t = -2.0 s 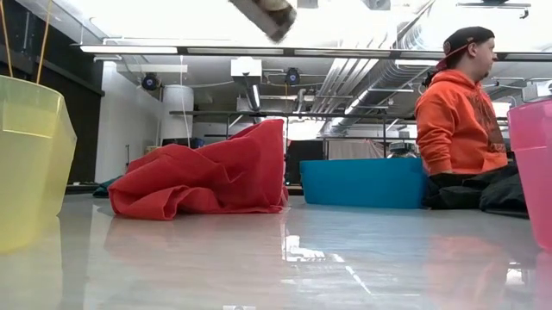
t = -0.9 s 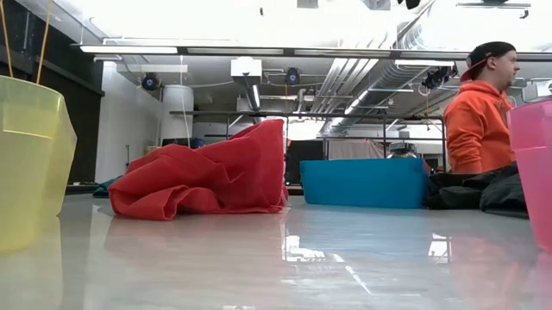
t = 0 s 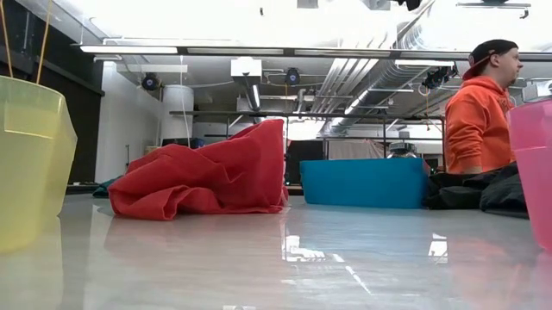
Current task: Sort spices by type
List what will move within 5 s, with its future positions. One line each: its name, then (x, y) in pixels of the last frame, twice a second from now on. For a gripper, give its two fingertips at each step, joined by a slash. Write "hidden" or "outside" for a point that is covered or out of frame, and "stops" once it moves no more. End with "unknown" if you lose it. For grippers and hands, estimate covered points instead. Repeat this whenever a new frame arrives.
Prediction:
robot's left gripper: outside (6, 61)/outside (11, 88)/outside outside (2, 115)/outside outside (86, 34)/(37, 18) outside outside outside outside
robot's right gripper: outside outside/(365, 3) outside/(365, 5) outside/(365, 8) outside/(365, 8) outside/(365, 9) outside/(366, 12) outside/(369, 18) stops

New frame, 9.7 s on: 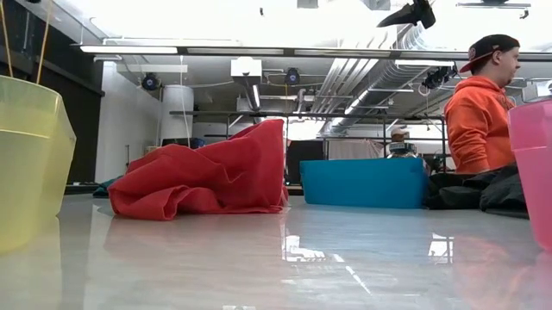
glass spice jar with brown lid: (154, 171) (154, 171) (154, 171) (154, 171) (154, 171) (154, 171) (154, 171) (154, 171) (137, 151) (94, 101) (52, 51)
robot's left gripper: outside outside (136, 95)/(136, 95) (151, 127)/(156, 126) (150, 126)/(170, 121) (145, 140)/(170, 140) (147, 142)/(172, 142) (148, 155)/(174, 156) (152, 155)/(169, 155) (187, 91)/(200, 83) (153, 24)/outside
robot's right gripper: outside/(373, 26) outside/(373, 27) outside/(374, 28) (343, 8)/(365, 40) (341, 16)/(359, 48) (345, 24)/(362, 55) (346, 26)/(364, 56) (346, 28)/(365, 57) (346, 28)/(365, 57) (346, 28)/(365, 56) (342, 9)/(354, 45)

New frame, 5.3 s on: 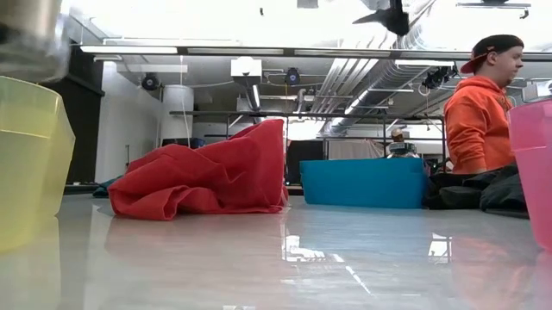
robot's left gripper: outside outside outside (74, 13)/outside (146, 91)/(169, 85) (120, 142)/(153, 138) (108, 180)/(141, 179) (117, 186)/(149, 182) (103, 176)/(137, 176) (96, 180)/(129, 182) (124, 171)/(125, 171)
robot's right gripper: outside/(348, 24) outside/(352, 12) outside/(352, 13) outside/(351, 12) outside/(356, 33) (330, 43)/(344, 73) (318, 53)/(331, 84) stops

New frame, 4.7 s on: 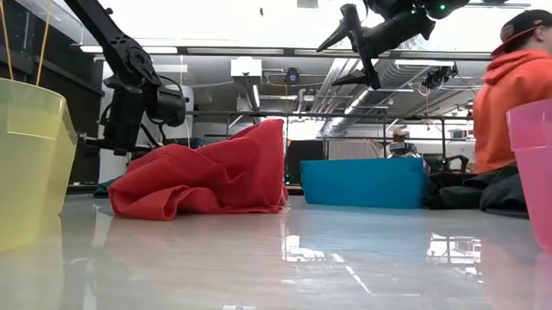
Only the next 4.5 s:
red cloth: (207, 177) (207, 177) (207, 177) (207, 177) (210, 176) (216, 175) (221, 175) (226, 174) stops
robot's left gripper: (99, 181)/(124, 182) (126, 173)/(127, 173) (135, 168)/(135, 168) (133, 186)/(133, 186) (183, 190)/(183, 190) (230, 192)/(230, 192) (258, 140)/(258, 140) (245, 146)/(259, 132) (235, 137)/(258, 121) (232, 181)/(263, 173)

